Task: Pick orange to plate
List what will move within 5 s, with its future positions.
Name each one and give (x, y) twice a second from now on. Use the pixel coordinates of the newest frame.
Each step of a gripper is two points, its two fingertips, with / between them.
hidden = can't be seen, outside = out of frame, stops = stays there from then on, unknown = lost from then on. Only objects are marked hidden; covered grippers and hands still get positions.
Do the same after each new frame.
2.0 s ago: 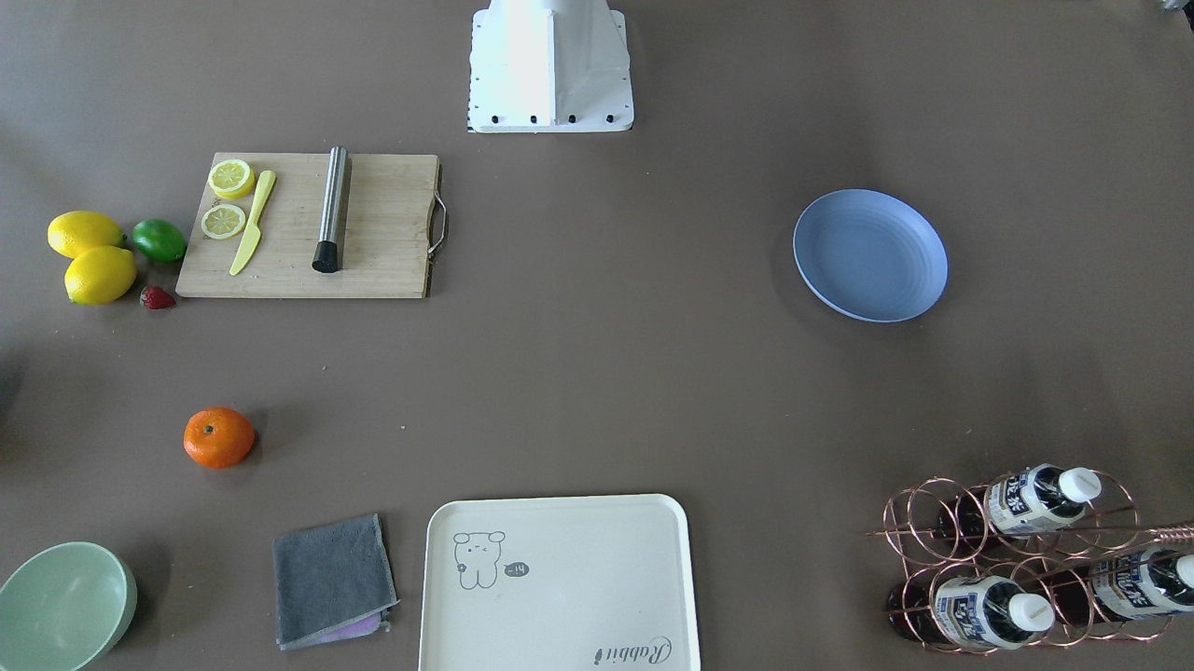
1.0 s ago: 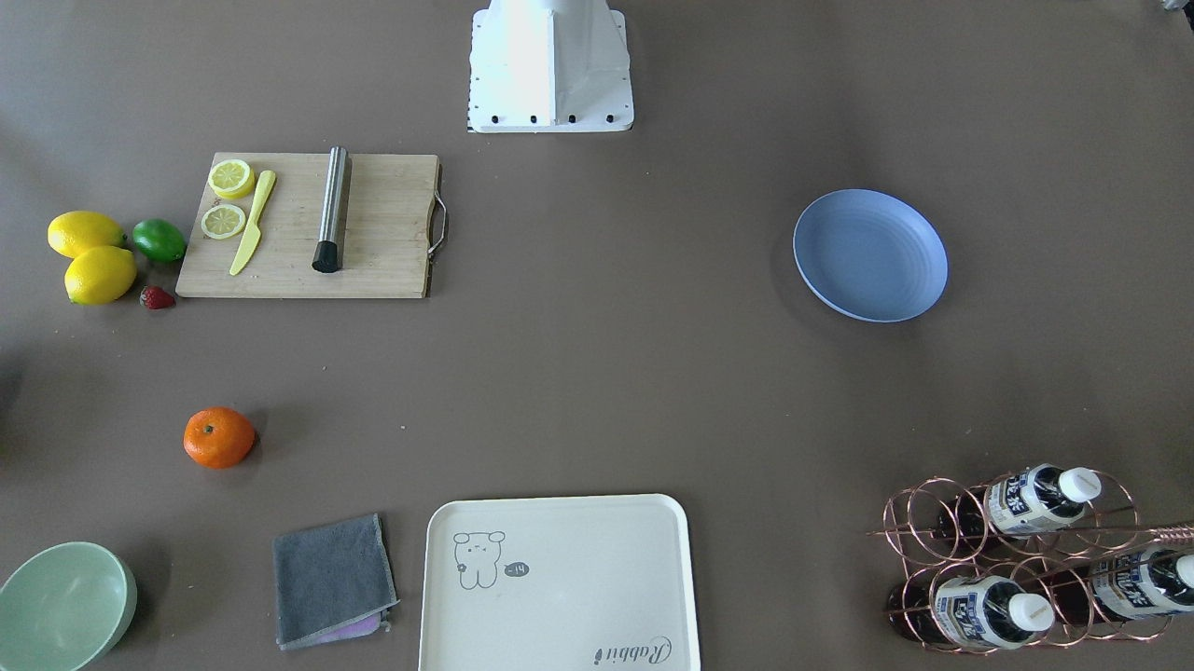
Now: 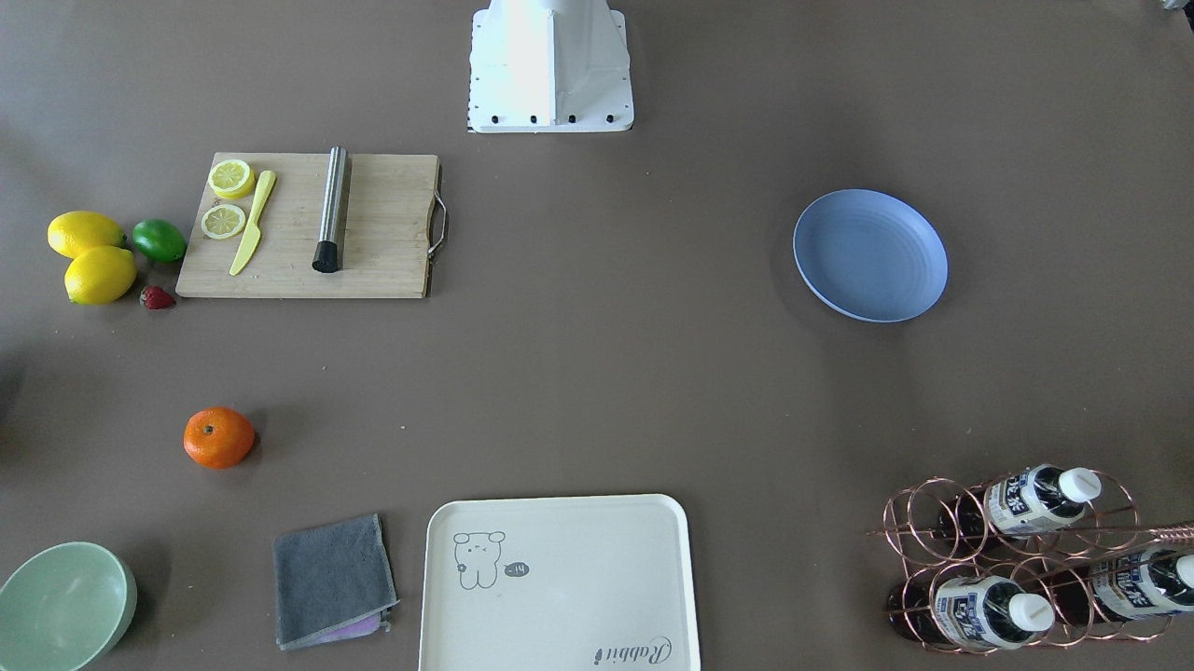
blue plate: (869, 255) (869, 255) (869, 255) (869, 255) (869, 255) (869, 255) (847, 257) (749, 288) (621, 296) (546, 286) (541, 283)
robot's left gripper: outside outside (1172, 271)/(1110, 250) (1022, 282)/(968, 268) (972, 277)/(922, 261) (945, 274)/(911, 262) (905, 270)/(902, 269) (817, 302)/(815, 302) (675, 311)/(672, 310) (615, 285)/(612, 284) (632, 284)/(598, 276)
robot's right gripper: outside outside outside (51, 305)/outside (85, 306)/(5, 306) (90, 306)/(11, 307) (94, 309)/(15, 310) (126, 356)/(46, 359) (177, 386)/(98, 389) (222, 406)/(146, 407) (242, 425)/(166, 425)

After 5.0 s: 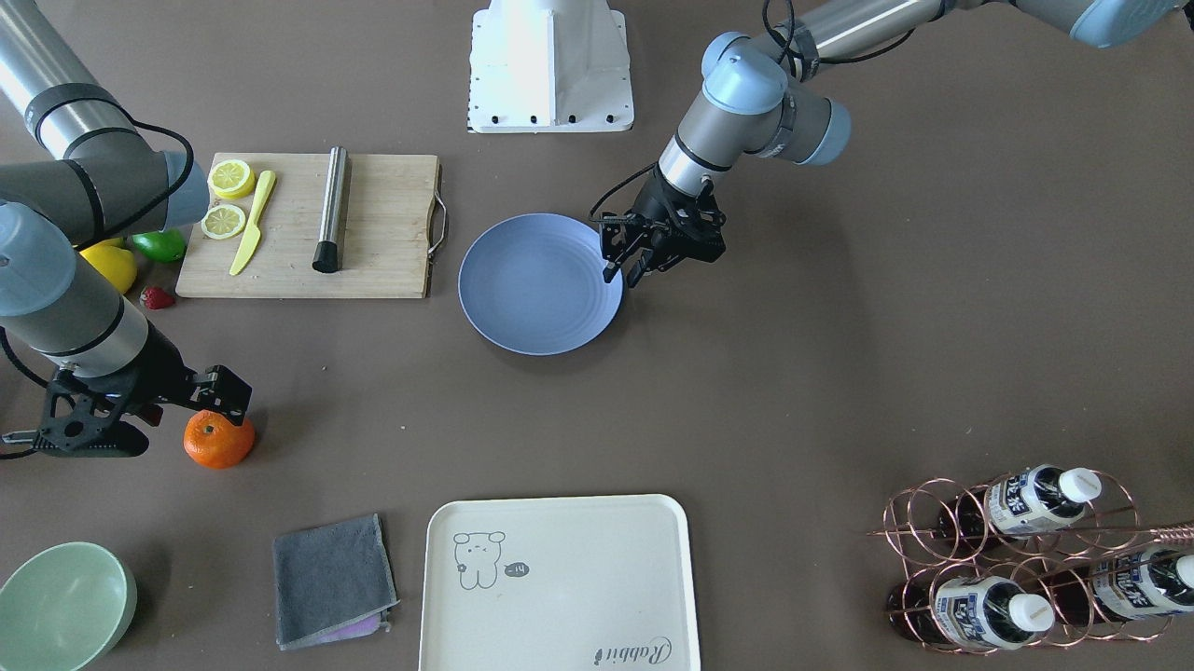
orange: (218, 438) (218, 438) (218, 438) (214, 438) (222, 437) (238, 435) (297, 421) (399, 352) (502, 283) (514, 283) (527, 282)
robot's left gripper: (632, 284)/(598, 276) (644, 282)/(590, 270) (645, 282)/(590, 270) (665, 289)/(609, 276) (821, 316)/(763, 299) (1113, 321)/(1043, 296) outside outside outside stops
robot's right gripper: (242, 425)/(166, 425) (240, 432)/(164, 433) (241, 433)/(167, 434) (247, 432)/(178, 433) (244, 434)/(186, 434) (277, 430)/(219, 428) (340, 412)/(283, 408) (456, 322)/(402, 316) (551, 284)/(501, 276) (560, 285)/(511, 276) (567, 283)/(510, 274)

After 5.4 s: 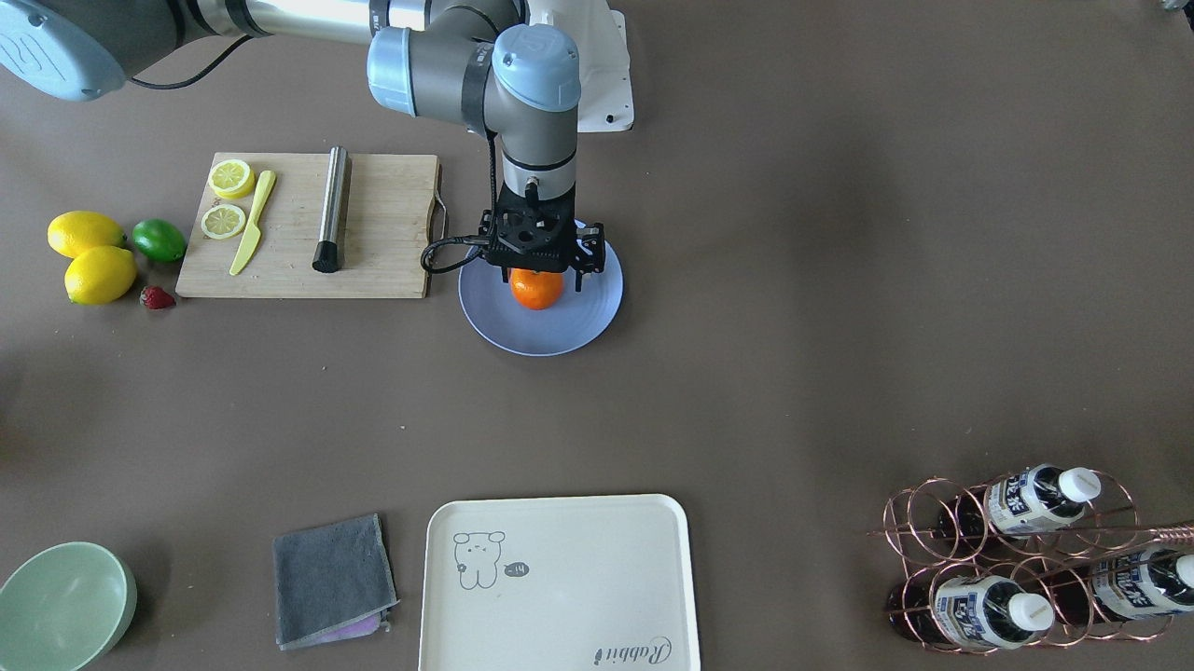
robot's right gripper: (573, 289)/(508, 281) (373, 389)/(292, 387) (21, 380)/outside outside outside outside outside stops

